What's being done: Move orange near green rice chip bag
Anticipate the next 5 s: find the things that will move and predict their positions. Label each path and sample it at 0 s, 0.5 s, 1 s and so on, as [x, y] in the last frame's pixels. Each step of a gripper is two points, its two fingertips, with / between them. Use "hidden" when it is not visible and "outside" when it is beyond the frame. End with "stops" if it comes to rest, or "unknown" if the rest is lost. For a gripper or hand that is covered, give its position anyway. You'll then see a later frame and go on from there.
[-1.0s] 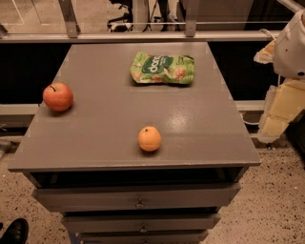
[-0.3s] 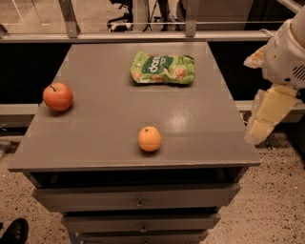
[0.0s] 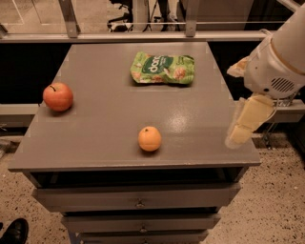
orange: [150, 139] [150, 139] [150, 139] [150, 138] [150, 137] [155, 132] [172, 118] [173, 114] [177, 101] [180, 94] [183, 86]
robot gripper: [232, 145]/[228, 72] [202, 154]/[204, 87] [182, 158]/[187, 95] [168, 154]/[172, 108] [154, 151]/[157, 120] [151, 144]/[152, 124] [168, 131]/[169, 111] [169, 126]/[171, 107] [171, 112]/[175, 94] [174, 104]/[178, 87] [177, 95]/[181, 80]

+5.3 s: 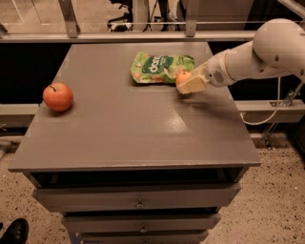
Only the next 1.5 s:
robot gripper: [179, 90]/[183, 76] [181, 90]/[185, 77] [179, 96]/[186, 72] [177, 101]/[186, 66]

